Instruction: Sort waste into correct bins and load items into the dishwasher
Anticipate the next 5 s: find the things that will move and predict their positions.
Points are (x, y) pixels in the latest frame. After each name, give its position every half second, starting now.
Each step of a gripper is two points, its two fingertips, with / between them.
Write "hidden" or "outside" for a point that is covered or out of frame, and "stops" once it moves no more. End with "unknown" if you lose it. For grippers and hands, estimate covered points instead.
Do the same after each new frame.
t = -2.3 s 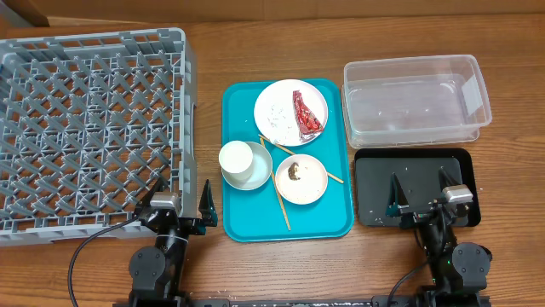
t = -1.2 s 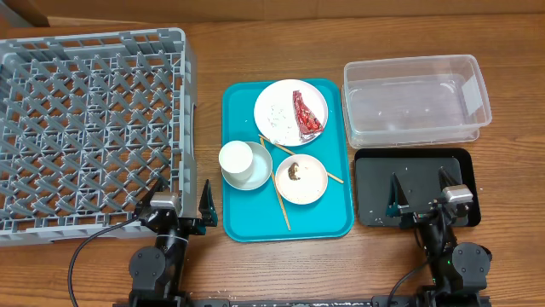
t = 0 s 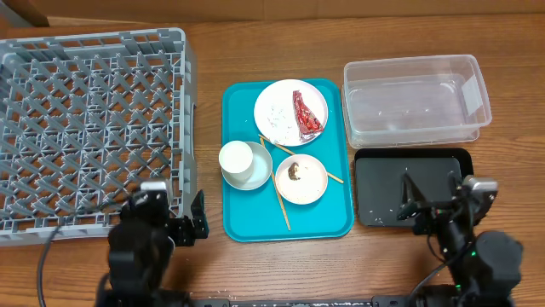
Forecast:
crumpled white napkin: (278, 118) (278, 118) (278, 118) (278, 118) (278, 118) (285, 108) (324, 60) hidden hidden (370, 119) (370, 119)
red wrapper: (306, 115) (306, 115) (306, 115) hidden hidden hidden (306, 115) (306, 115) (306, 115) (341, 110) (386, 104)
robot's left gripper: (154, 195)/(200, 194) (151, 195)/(199, 193) (152, 198)/(200, 194) (126, 204)/(172, 188) stops
robot's right gripper: (403, 175)/(448, 174) (400, 149)/(446, 153) (345, 113)/(385, 108) (277, 113)/(313, 103) (269, 125)/(294, 122) (283, 132)/(285, 132) (337, 85)/(337, 85) (343, 82)/(372, 89) (287, 115)/(317, 107) (310, 127)/(312, 127) (388, 91)/(396, 97)

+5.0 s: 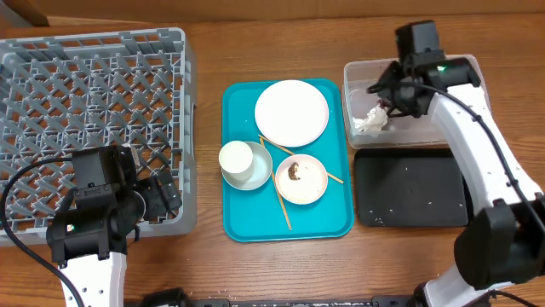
pink bowl: (301, 179) (301, 179) (301, 179) hidden (307, 188) (353, 166) (383, 167) (405, 165) (408, 163) (398, 173) (339, 124)
white rice: (301, 182) hidden hidden hidden hidden (366, 166) (394, 192) (400, 200) stops
brown food scrap: (294, 171) hidden hidden hidden hidden hidden hidden (421, 192) (421, 192) (421, 192) hidden
robot's right gripper: (388, 91)/(396, 97) (378, 103)/(410, 115) (279, 183)/(307, 173) (274, 198)/(286, 193) (286, 201)/(288, 200) (333, 155)/(333, 155) (380, 158)/(380, 158) (421, 150)/(421, 150) (422, 149)/(421, 150) (408, 159)/(408, 159) (332, 137)/(333, 137)

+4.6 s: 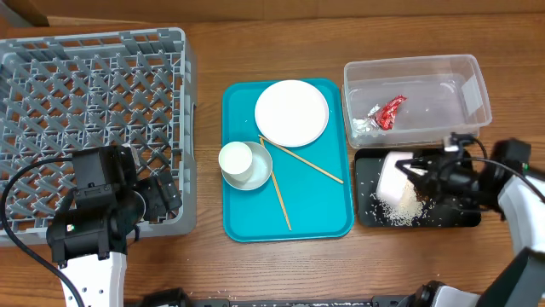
pink bowl: (394, 177) (325, 111) (316, 111) (307, 112) (299, 113) (295, 117) stops
white cup: (237, 159) (237, 159) (237, 159) (237, 159) (243, 155) (272, 134) (276, 138) (273, 139) (269, 139) (266, 138) hidden
robot's left gripper: (127, 204)/(172, 187) (127, 203)/(172, 187) (127, 203)/(172, 187) (127, 203)/(172, 187) (129, 203)/(174, 186) (130, 203)/(174, 185) (222, 140)/(252, 146) (276, 135)/(287, 160) (277, 138)/(286, 158) (270, 139)/(283, 153) (154, 169)/(178, 159)
robot's right gripper: (396, 164)/(396, 164) (310, 129)/(310, 129) (283, 137)/(286, 135) (263, 130)/(287, 112) (246, 163)/(263, 157) (275, 147)/(275, 147) (294, 140)/(294, 140) (286, 144)/(286, 144) (284, 142)/(284, 142) (283, 139)/(289, 141) (385, 136)/(411, 147)

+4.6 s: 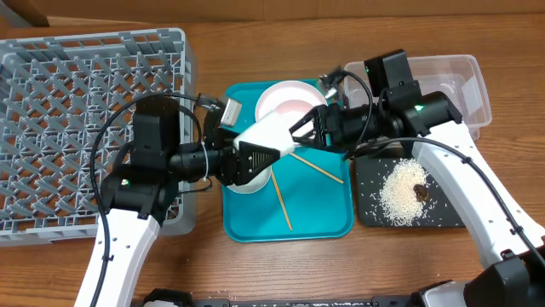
white cup: (265, 138) hidden hidden (112, 177) stops
pale grey bowl: (246, 169) (246, 169) (246, 169) (246, 169) (246, 169) (244, 167) (214, 137) (154, 108) (118, 98) (111, 111) (108, 119)
robot's left gripper: (261, 144)/(277, 153) (132, 173)/(156, 159) (105, 192)/(127, 175) (99, 176)/(134, 147) (240, 158)/(275, 166) (266, 183)/(266, 183) (216, 109)/(216, 109) (136, 92)/(136, 92) (123, 95)/(123, 95) (103, 131)/(104, 115) (144, 106)/(171, 98)
robot's right gripper: (289, 137)/(302, 141) (404, 139)/(432, 151) (412, 145)/(443, 156) (408, 146)/(447, 160) (406, 146)/(449, 161) (406, 146)/(449, 161) (406, 147)/(449, 161) (406, 147)/(449, 161) (406, 148)/(449, 163) (406, 148)/(449, 163) (418, 154)/(464, 171)

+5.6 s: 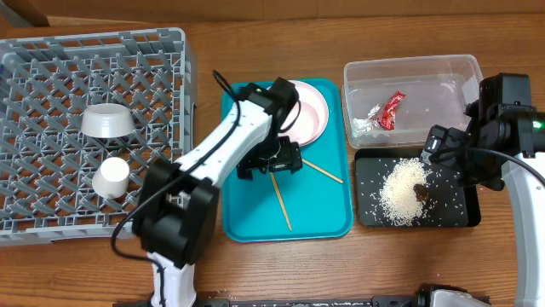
wooden chopstick: (275, 184) (273, 186) (237, 175) (173, 158) (170, 172) stops
wooden chopstick: (301, 159) (301, 159) (301, 159) (301, 159) (301, 159) (301, 159) (295, 164) (280, 178) (276, 181) stops
robot's left gripper: (253, 178)/(291, 171) (266, 186)/(277, 184) (252, 178)/(252, 178) (160, 144)/(167, 143) (180, 148)/(203, 142) (183, 149)/(207, 142) (183, 148)/(207, 140) (183, 148)/(208, 141) (182, 148)/(208, 141) (199, 151)/(228, 143) (249, 181)/(283, 174)
robot's right gripper: (425, 156)/(472, 173) (425, 156)/(472, 173) (424, 156)/(472, 173) (424, 155)/(471, 173) (395, 142)/(395, 142) (325, 157)/(325, 157) (325, 178)/(325, 178) (300, 185)/(300, 185) (292, 214)/(292, 214) (300, 178)/(317, 173) (397, 149)/(426, 156)

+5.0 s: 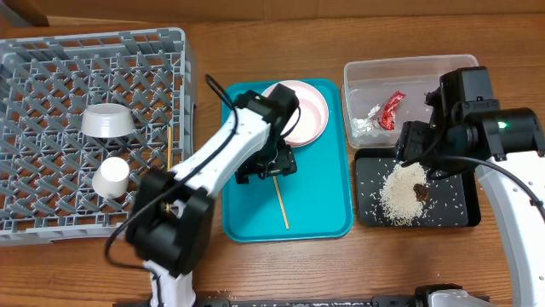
pink bowl: (297, 119) (297, 119) (297, 119) (297, 119) (297, 119) (297, 119) (285, 113) (233, 91) (198, 86) (167, 84) (135, 83)
wooden chopstick: (276, 182) (267, 185) (232, 180) (197, 176) (169, 172) stops
white plate: (291, 113) (291, 113) (291, 113) (291, 113) (291, 113) (291, 113) (288, 117) (274, 128) stops
robot's left gripper: (249, 181)/(283, 174) (265, 186)/(273, 185) (263, 182)/(263, 182) (177, 131)/(177, 131) (172, 138)/(194, 136) (289, 111)/(319, 127) (283, 147)/(284, 148) (273, 123)/(273, 123) (183, 87)/(183, 87) (158, 69)/(158, 69) (134, 82)/(133, 81)
robot's right gripper: (397, 149)/(426, 156) (397, 150)/(427, 157) (397, 154)/(428, 160) (397, 154)/(427, 160) (398, 155)/(427, 161) (400, 158)/(433, 166) stops

